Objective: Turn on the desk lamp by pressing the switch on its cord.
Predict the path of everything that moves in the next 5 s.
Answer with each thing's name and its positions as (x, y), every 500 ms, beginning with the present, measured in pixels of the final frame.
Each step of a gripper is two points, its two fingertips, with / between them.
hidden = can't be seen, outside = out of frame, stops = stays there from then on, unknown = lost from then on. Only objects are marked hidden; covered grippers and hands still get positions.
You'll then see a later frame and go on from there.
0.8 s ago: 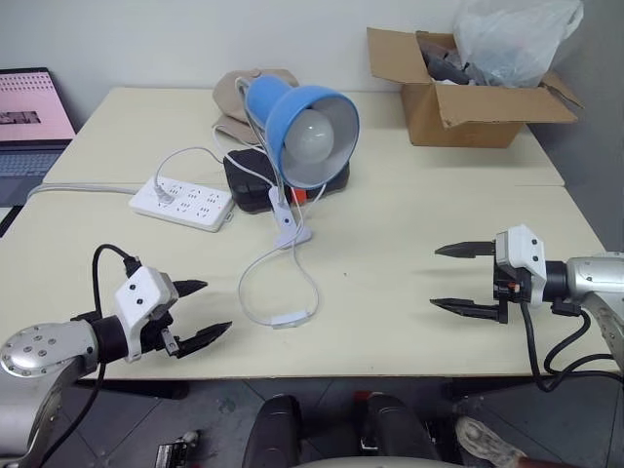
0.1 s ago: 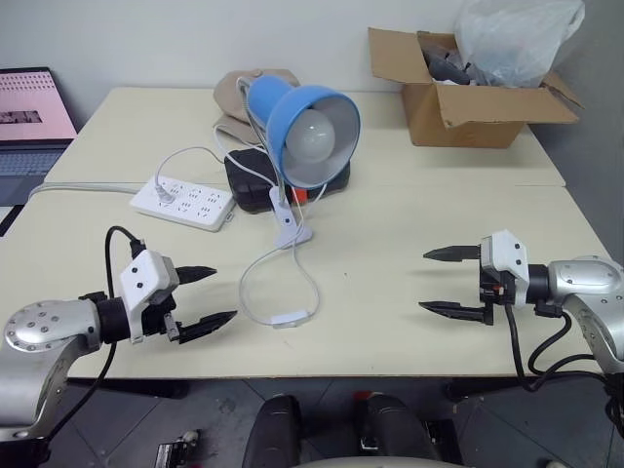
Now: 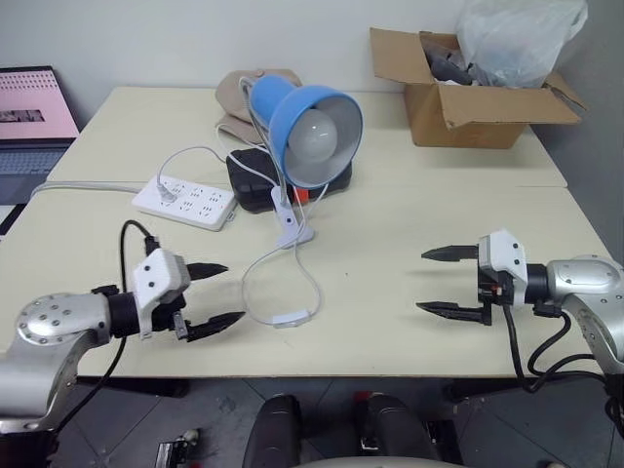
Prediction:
white inline cord switch: (292, 318) (290, 319) (292, 317) (305, 308) (321, 297) (337, 287) stops
left gripper: (229, 268)/(246, 312) (276, 292)/(279, 337) (286, 298)/(287, 336) (301, 295)/(302, 323) (317, 289)/(319, 308) (332, 283)/(335, 295) stops
right gripper: (420, 255)/(415, 304) (412, 267)/(408, 316) (410, 270)/(404, 319) (393, 266)/(386, 315) (372, 260)/(365, 310) (346, 255)/(339, 306) (336, 260)/(331, 306) (337, 271)/(335, 290) (337, 274)/(337, 292) (338, 275)/(338, 298) (340, 277)/(340, 292)

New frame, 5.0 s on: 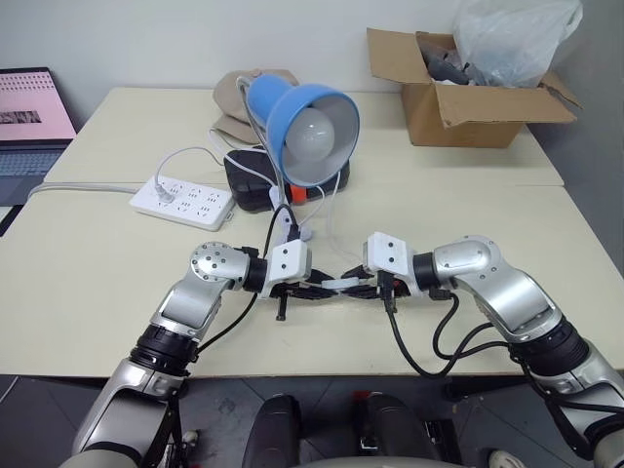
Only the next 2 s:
white inline cord switch: (340, 285) (340, 288) (337, 283) (346, 274) (347, 274)
left gripper: (336, 280)/(339, 293) (336, 283)/(338, 296) (333, 279)/(335, 292) (341, 272)/(345, 283) (340, 262)/(346, 291)
right gripper: (340, 277)/(340, 292) (341, 282)/(341, 294) (340, 264)/(341, 309) (406, 246)/(392, 292) (417, 260)/(402, 306)

